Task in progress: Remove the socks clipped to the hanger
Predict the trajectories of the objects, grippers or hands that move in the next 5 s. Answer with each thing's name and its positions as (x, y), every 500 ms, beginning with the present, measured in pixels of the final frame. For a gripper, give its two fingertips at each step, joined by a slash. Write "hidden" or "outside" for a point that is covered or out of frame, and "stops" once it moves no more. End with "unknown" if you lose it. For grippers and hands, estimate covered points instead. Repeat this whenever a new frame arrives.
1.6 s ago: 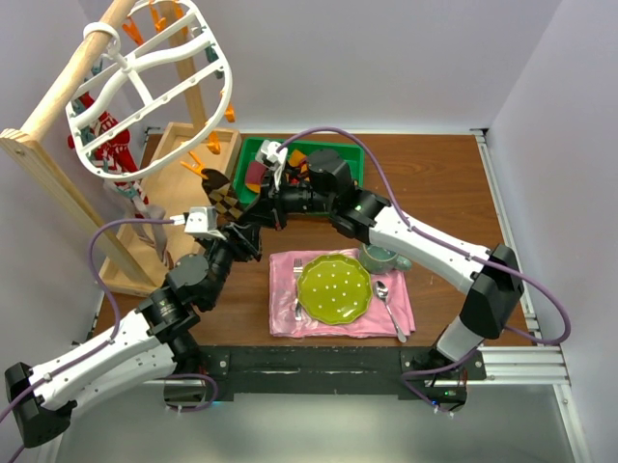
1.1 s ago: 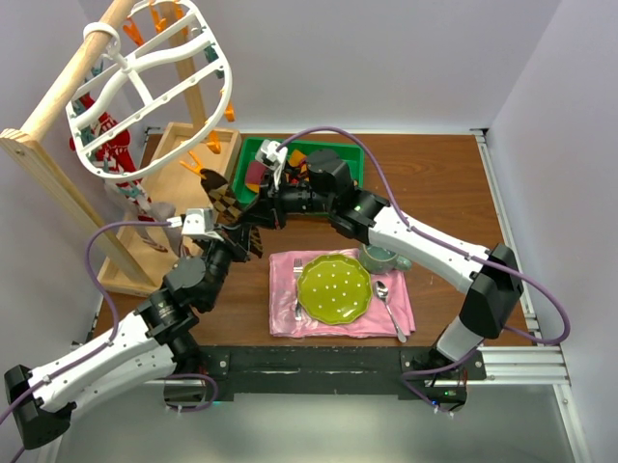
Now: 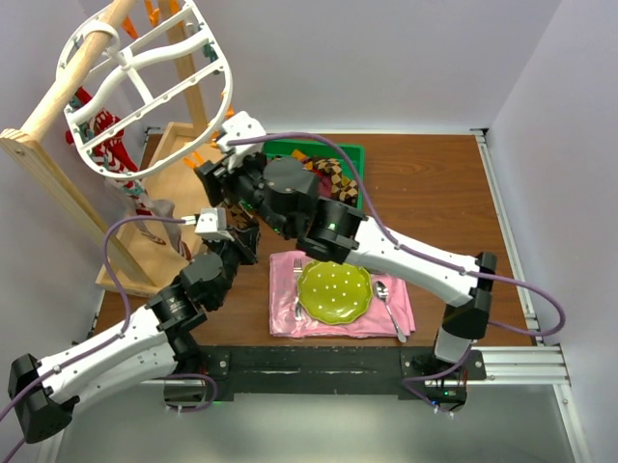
brown argyle sock: (230, 208) hidden hidden hidden hidden hidden (294, 221) (312, 182) (308, 173) (313, 175) (317, 174)
grey sock with striped cuff: (163, 221) (163, 222) (161, 224) (159, 226) (159, 227) (158, 229) (155, 226) (148, 226) (143, 228) (138, 227) (133, 230)
grey sock with striped cuff: (136, 212) (137, 214) (138, 216) (137, 217) (135, 218) (136, 220) (134, 217) (130, 211) (128, 212) (123, 213) (118, 213)
red Christmas sock: (99, 128) (100, 129) (100, 130) (102, 131) (109, 137) (121, 146) (119, 145) (120, 143) (125, 141) (124, 137) (129, 140)
robot's left gripper: (255, 226)/(255, 226) (257, 226)/(257, 226) (257, 226)/(257, 226) (256, 225)/(256, 225) (257, 228)/(257, 228) (261, 230)/(261, 230) (289, 216)/(289, 216) (325, 147)/(325, 147) (309, 174)/(315, 174) (300, 170)/(322, 172) (303, 216)/(325, 222)
robot's right gripper: (195, 168)/(223, 148) (187, 182)/(214, 161) (179, 176)/(205, 155) (189, 162)/(196, 157) (189, 161)/(197, 156) (204, 184)/(241, 158) (279, 204)/(320, 185) (342, 205)/(384, 197) (339, 217)/(381, 207) (328, 220)/(369, 208) (308, 221)/(346, 205)

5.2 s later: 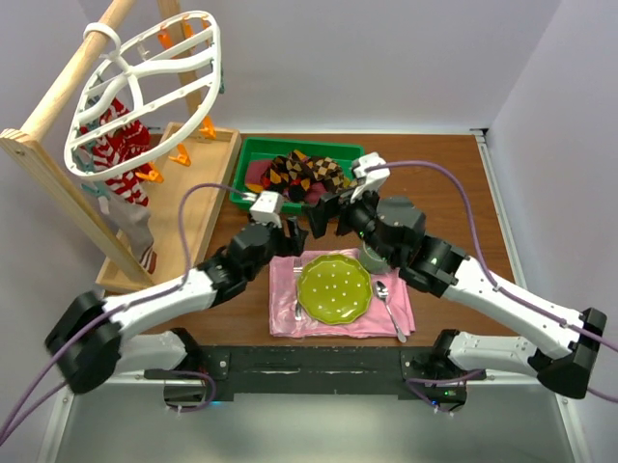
grey sock with striped cuff: (133, 231) (129, 230) (125, 225) (122, 223) (120, 226) (124, 224) (138, 223) (152, 220) (151, 221) (153, 220) (176, 213)
grey sock with striped cuff: (118, 213) (115, 212) (113, 209) (113, 207) (110, 209) (113, 209) (124, 210) (132, 215) (132, 216) (135, 215) (144, 218)
red and white striped sock: (118, 162) (121, 162) (120, 163) (120, 160) (120, 162) (118, 158) (116, 155) (124, 172) (121, 172) (117, 162) (129, 175)
red Christmas sock: (125, 136) (128, 136) (130, 138) (130, 133) (133, 136) (128, 131) (122, 126) (121, 146) (113, 144) (112, 132) (131, 144)
robot's left gripper: (283, 226)/(306, 230) (224, 237)/(248, 235) (179, 247)/(204, 240) (152, 250)/(184, 238) (146, 246)/(179, 232) (137, 237)/(167, 220) (142, 254)/(165, 234) (147, 258)/(170, 237) (150, 258)/(174, 237) (163, 243)/(163, 243) (192, 236)/(192, 236)
robot's right gripper: (303, 205)/(337, 190) (294, 195)/(319, 183) (271, 206)/(289, 194) (264, 214)/(279, 203) (264, 217)/(279, 205) stops

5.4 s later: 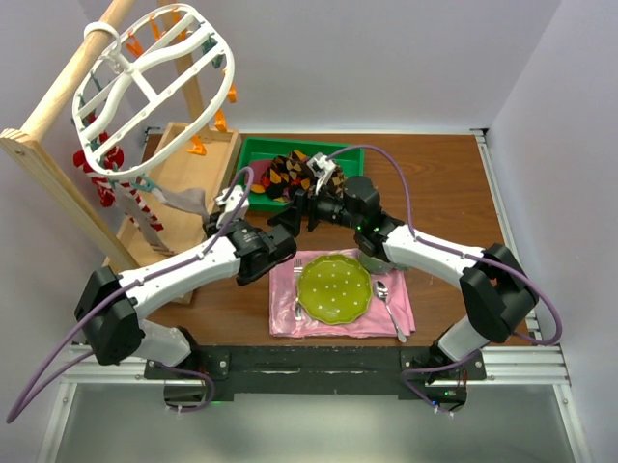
white round clip hanger: (154, 92) (153, 88) (154, 85) (151, 82) (147, 81) stops
grey sock with striped cuff: (190, 205) (207, 201) (238, 188) (258, 174) (267, 172) (271, 174) (270, 177) (274, 182) (270, 178) stops
grey sock with striped cuff: (142, 218) (143, 220) (158, 210) (172, 210) (174, 206) (179, 205) (178, 204) (179, 206) (186, 207) stops
red and white striped sock: (125, 187) (127, 185) (128, 184) (132, 192) (133, 191) (142, 198) (139, 196) (139, 200) (135, 198) (130, 195) (126, 190)
red Christmas sock: (99, 162) (108, 151) (103, 158) (104, 170) (102, 173) (104, 179) (101, 178) stops
robot's left gripper: (204, 224)/(204, 224) (226, 213)/(226, 213) (264, 204)/(264, 204) (286, 188)/(286, 188) (294, 191)/(294, 191) (296, 193)/(296, 193) (295, 197)/(302, 198) (276, 192)/(289, 193) (231, 190)/(245, 185) (200, 175)/(221, 162) (199, 159)/(219, 145)
robot's right gripper: (268, 221)/(283, 208) (271, 219)/(285, 204) (278, 216)/(296, 200) (292, 224)/(313, 208) (289, 225)/(311, 209) (288, 213)/(308, 201) (295, 208)/(296, 208) (299, 206)/(300, 206) (300, 202)/(301, 202) stops

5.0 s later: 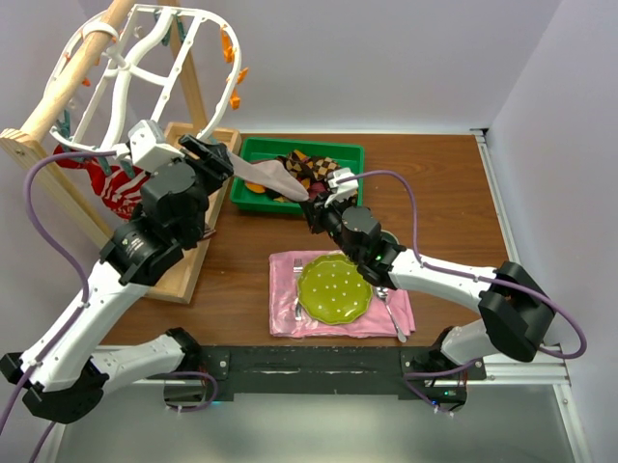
white round clip hanger: (143, 83) (143, 83) (143, 82) (144, 82) (145, 83) (146, 85) (148, 87) (150, 89) stops
grey sock with striped cuff: (270, 176) (270, 176) (274, 176) (300, 186) (319, 194) (317, 191) (289, 168) (273, 172) hidden hidden (268, 190)
grey sock with striped cuff: (185, 209) (185, 216) (186, 212) (187, 213) (190, 214) (192, 215) (178, 217) (167, 221) (155, 218) (156, 223) hidden
red and white striped sock: (126, 190) (126, 192) (126, 191) (126, 192) (126, 192) (125, 193) (116, 190) (109, 186) (101, 183) (99, 175) (93, 168)
red Christmas sock: (100, 175) (100, 177) (100, 176) (100, 176) (101, 178) (100, 178) (93, 170) (90, 163) (84, 155) (107, 158) (102, 150)
robot's left gripper: (201, 159)/(220, 144) (203, 150)/(219, 138) (207, 141)/(212, 137) (212, 137)/(212, 137) (212, 146)/(232, 136) (239, 156)/(267, 154) (260, 168)/(285, 175) (269, 169)/(293, 180) (270, 169)/(293, 181) (267, 161)/(290, 174) (267, 157)/(289, 172)
robot's right gripper: (302, 200)/(303, 200) (302, 200)/(303, 200) (303, 200)/(304, 199) (311, 193)/(311, 193) (318, 185)/(318, 185) (313, 170)/(314, 170) (289, 133)/(290, 133) (271, 180)/(281, 178) (266, 164)/(290, 159) (227, 218)/(248, 202) (158, 261)/(177, 237)

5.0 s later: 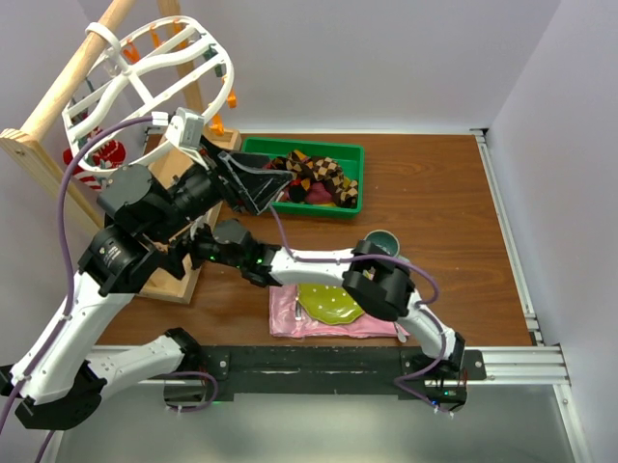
white round clip hanger: (149, 94) (150, 96) (146, 99) (145, 98) (149, 91) (148, 86) (144, 82) stops
grey sock with striped cuff: hidden hidden hidden (169, 209) (197, 192) (227, 175) (237, 174) (246, 173) stops
red and white striped sock: (93, 167) (100, 158) (99, 158) (99, 160) (100, 173) (108, 186) (122, 195) (136, 203) (151, 206) (145, 200) (152, 205)
red Christmas sock: (101, 150) (114, 144) (110, 144) (106, 145) (94, 156) (84, 169) (95, 180) (106, 190) (112, 193) stops
robot's left gripper: (267, 157)/(289, 172) (268, 156)/(290, 172) (268, 157)/(291, 173) (265, 158)/(288, 174) (265, 159)/(287, 175) (266, 166)/(287, 181) (255, 183)/(276, 196) (225, 197)/(248, 201) (225, 224)/(249, 222) (221, 212)/(249, 210) (220, 192)/(252, 192)
robot's right gripper: (156, 261)/(175, 237) (147, 253)/(161, 239) (166, 246)/(166, 246) (194, 227)/(194, 227) (237, 198)/(237, 198) (263, 177)/(263, 177) (276, 175)/(276, 175) (287, 183)/(287, 183) (290, 190)/(290, 190) (288, 197)/(288, 197) (286, 201)/(286, 201)

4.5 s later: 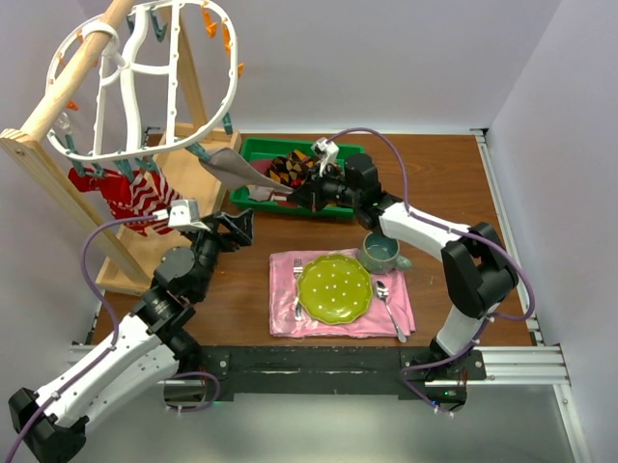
grey sock with striped cuff: (247, 176) (245, 177) (246, 178) (246, 182) (238, 183) (229, 182) (212, 188) (184, 198) (194, 196) (192, 200) (197, 200)
red Christmas sock: (110, 192) (112, 195) (111, 195) (110, 194) (110, 194) (109, 194) (109, 194) (106, 194) (100, 183) stops
robot's left gripper: (220, 211)/(249, 208) (220, 192)/(253, 191) (233, 187)/(240, 187) (242, 192)/(242, 192) (243, 200)/(243, 200) (243, 205)/(243, 205) (246, 210)/(246, 210) (248, 215)/(248, 215) (229, 217)/(234, 217) (191, 212)/(211, 208) (160, 202)/(182, 195)
robot's right gripper: (288, 197)/(288, 197) (286, 202)/(286, 202) (287, 203)/(287, 203) (286, 205)/(289, 202) (286, 193)/(298, 179) (224, 177)/(235, 157) (206, 164)/(219, 146) (195, 158)/(209, 141) (197, 151)/(212, 135) (203, 144)/(216, 131) (205, 139)/(218, 126)

